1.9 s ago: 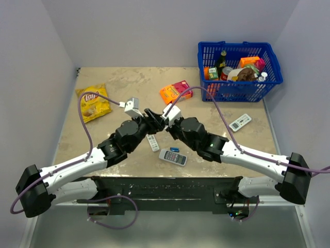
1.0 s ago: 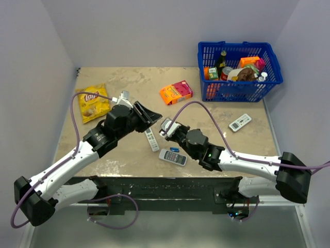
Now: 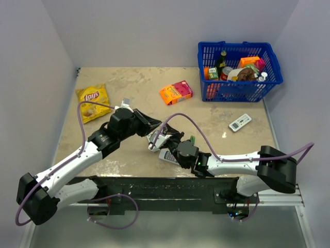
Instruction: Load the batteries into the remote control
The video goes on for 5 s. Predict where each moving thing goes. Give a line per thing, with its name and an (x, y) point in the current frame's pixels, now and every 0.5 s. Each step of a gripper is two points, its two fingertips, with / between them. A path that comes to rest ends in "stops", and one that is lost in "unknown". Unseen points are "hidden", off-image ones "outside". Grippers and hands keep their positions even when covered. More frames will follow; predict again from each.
small white battery cover: (163, 126) (162, 127) (161, 127) (162, 125) (164, 134) (164, 136) (164, 136) (165, 135) (176, 125) (185, 121) (187, 121)
robot's left gripper: (159, 123)/(160, 122) (160, 125)/(160, 125) (156, 125)/(156, 124) (158, 122)/(159, 122) (160, 131)/(160, 131) (160, 132)/(160, 133) (160, 133)/(160, 133) (157, 132)/(162, 133) (137, 126)/(152, 121) (141, 134)/(155, 130) (147, 138)/(154, 135)
robot's right gripper: (164, 124)/(164, 124) (164, 126)/(168, 122) (160, 132)/(171, 117) (166, 152)/(173, 130) (166, 151)/(170, 134) (164, 145)/(168, 132) (163, 142)/(166, 134) (164, 139)/(166, 134) (178, 131)/(181, 127) (185, 127)/(189, 124) (187, 126)/(191, 123)

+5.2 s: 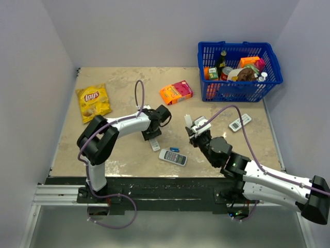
slim white remote control: (152, 138) (144, 127) (143, 127) (145, 121) (145, 119) (147, 123) (152, 131) (156, 140) (158, 143) stops
small white battery cover: (188, 120) (178, 126) (169, 132) (166, 136) (164, 137) (163, 135) (167, 136) (171, 137) (172, 138) (173, 138) (175, 138)
robot's left gripper: (148, 138)/(154, 136) (142, 129)/(148, 127) (141, 126)/(144, 125) (146, 116)/(148, 117) (144, 111)/(144, 115) (147, 118)/(148, 121) (148, 125)/(151, 125) (157, 139)/(160, 138) (158, 142)/(161, 141) (150, 135)/(159, 135) (156, 133)/(170, 137)
robot's right gripper: (187, 126)/(191, 123) (178, 132)/(181, 128) (169, 139)/(172, 134) (168, 143)/(171, 138) (162, 147)/(163, 143) (164, 142)/(166, 137) (172, 143)/(175, 139) (173, 144)/(176, 140) (174, 145)/(177, 141) stops

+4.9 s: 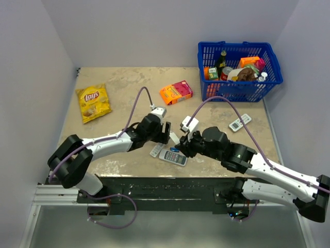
slim white remote control: (160, 144) (160, 145) (158, 143) (155, 133) (153, 125) (150, 125) (148, 127) (146, 127) (144, 126) stops
small white battery cover: (174, 138) (179, 140) (181, 140) (179, 140) (172, 140) (170, 139) (174, 137) (177, 136) hidden hidden hidden
robot's left gripper: (156, 133)/(169, 137) (159, 138)/(170, 144) (161, 138)/(166, 141) (155, 124)/(160, 126) (154, 113)/(156, 116) (152, 117)/(153, 117) (148, 115)/(149, 117) (147, 121)/(148, 123) (144, 116)/(145, 121) stops
robot's right gripper: (176, 145)/(179, 141) (181, 147)/(184, 143) (182, 147)/(185, 143) (179, 148)/(183, 144) (173, 148)/(176, 143) (166, 144)/(168, 140) (167, 143)/(169, 140) (178, 141)/(181, 139) (178, 140)/(182, 137) (177, 140)/(183, 136) (168, 136)/(177, 127)

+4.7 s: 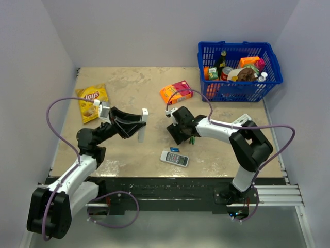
robot's left gripper: (143, 117)/(145, 122) (141, 115)/(143, 119) (143, 115)/(143, 117) (143, 115)/(143, 116) (142, 114)/(142, 116) (142, 115)/(142, 117) (133, 105)/(139, 115) (139, 114)/(150, 117) (143, 121)/(151, 123) (146, 121)/(151, 122) (146, 122)/(148, 123)
robot's right gripper: (176, 141)/(185, 135) (158, 138)/(162, 125) (142, 147)/(143, 132) (143, 139)/(146, 128) (139, 142)/(143, 132) (133, 139)/(135, 134) (138, 138)/(141, 133) (147, 139)/(151, 133) (147, 139)/(151, 134) (147, 141)/(151, 135) (146, 141)/(153, 133)

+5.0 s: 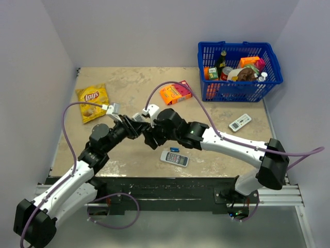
slim white remote control: (143, 127) (138, 125) (134, 123) (133, 123) (133, 123) (133, 123) (133, 123) (135, 124) (137, 127) (140, 128) (141, 132)
robot's left gripper: (145, 122)/(147, 122) (132, 117)/(135, 117) (134, 116)/(136, 116) (133, 117)/(136, 117) (133, 117)/(136, 117) (134, 118)/(136, 118) (134, 117)/(136, 118) (134, 120)/(136, 120) (137, 123)/(138, 122) (140, 123)/(142, 122) (141, 126)/(143, 125)
robot's right gripper: (146, 142)/(153, 133) (165, 128)/(180, 119) (176, 138)/(188, 132) (178, 138)/(185, 134) (178, 142)/(185, 138) (177, 142)/(183, 138) (178, 141)/(182, 139) (180, 142)/(183, 140) (175, 139)/(178, 136) (161, 140)/(163, 136) (154, 139)/(156, 135)

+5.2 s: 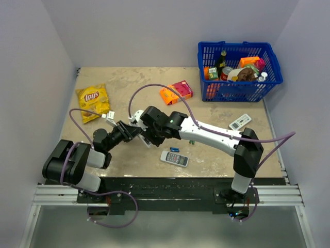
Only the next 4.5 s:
robot's right gripper: (154, 142)/(156, 138) (152, 145)/(155, 142) (152, 147)/(153, 144) (151, 149)/(153, 146) (150, 150)/(152, 146) (151, 149)/(154, 145) (151, 149)/(153, 145) (151, 149)/(153, 146) (152, 147)/(152, 147) (163, 154)/(165, 153)

